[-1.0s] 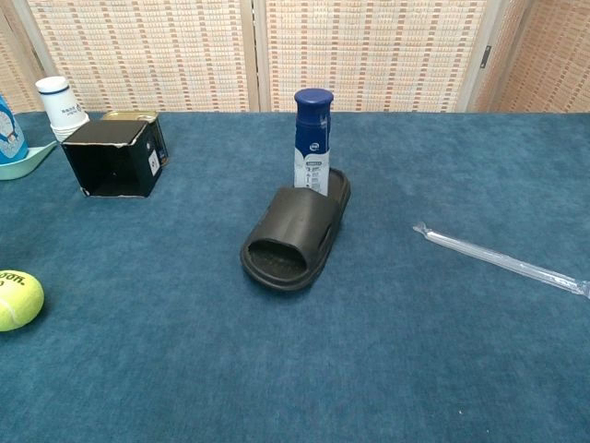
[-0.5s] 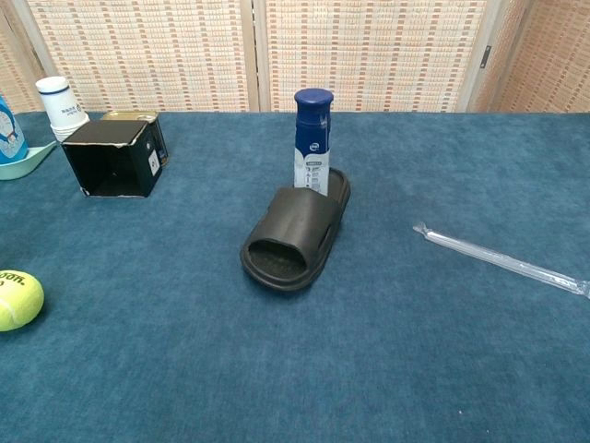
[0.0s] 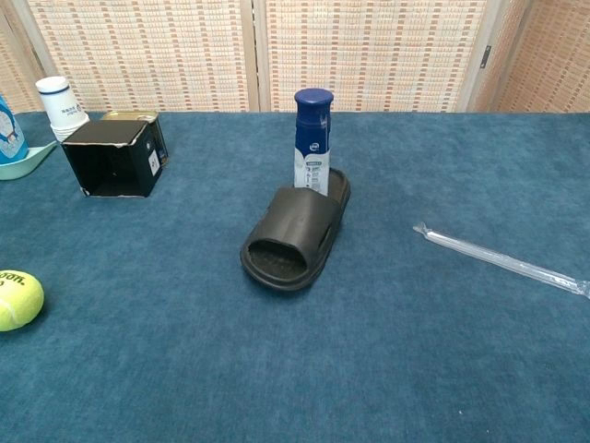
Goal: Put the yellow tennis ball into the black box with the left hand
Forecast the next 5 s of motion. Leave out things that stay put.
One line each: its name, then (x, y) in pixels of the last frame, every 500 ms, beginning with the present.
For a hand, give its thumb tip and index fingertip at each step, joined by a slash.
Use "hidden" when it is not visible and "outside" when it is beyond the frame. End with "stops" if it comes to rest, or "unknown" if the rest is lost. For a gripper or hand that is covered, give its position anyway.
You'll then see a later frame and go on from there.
yellow tennis ball: (12, 300) (12, 300) (12, 300) (12, 300) (34, 274) (68, 244) (101, 217) (108, 214) (112, 206) (114, 163) (115, 165)
silver and black robot left hand: outside outside outside (17, 340)/(0, 355) (47, 317)/(19, 332) (84, 280)/(52, 293) (99, 249)/(70, 258) (123, 251)/(92, 261) (123, 231)/(98, 237) (135, 186)/(123, 150) (138, 196)/(132, 160)

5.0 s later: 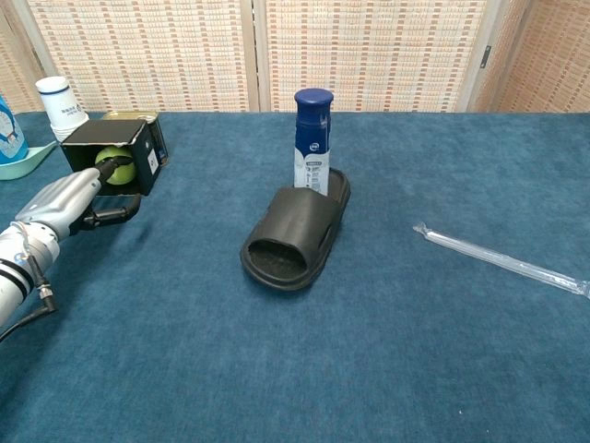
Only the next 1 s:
silver and black robot left hand: (138, 196)/(132, 160) (128, 197)/(122, 162) (55, 224)/(52, 171)

